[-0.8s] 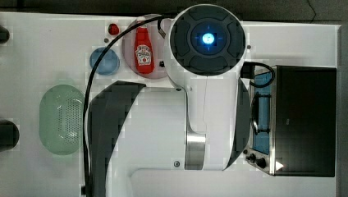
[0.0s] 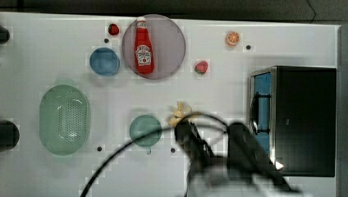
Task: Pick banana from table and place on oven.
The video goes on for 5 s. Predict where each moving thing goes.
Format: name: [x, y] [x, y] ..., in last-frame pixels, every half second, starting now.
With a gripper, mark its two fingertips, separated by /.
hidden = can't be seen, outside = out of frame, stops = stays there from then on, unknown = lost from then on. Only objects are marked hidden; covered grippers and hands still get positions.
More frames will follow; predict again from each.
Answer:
peeled yellow toy banana: [183, 116] hidden hidden hidden hidden hidden [185, 110] hidden hidden [250, 89] [268, 108]
gripper: [214, 168]/[188, 131] [198, 123]/[180, 99] [191, 127]/[175, 107] [186, 115]/[172, 96] [183, 130]/[170, 113] [176, 125]/[170, 118] [178, 120]/[173, 114] [183, 126]/[177, 118] [200, 101]/[192, 89] [261, 115]/[255, 104] [318, 145]/[310, 136]

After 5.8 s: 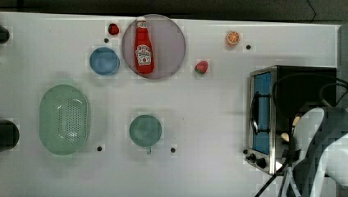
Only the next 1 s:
gripper: [324, 137]/[300, 116] [300, 135]/[275, 113] [218, 132]/[186, 102]

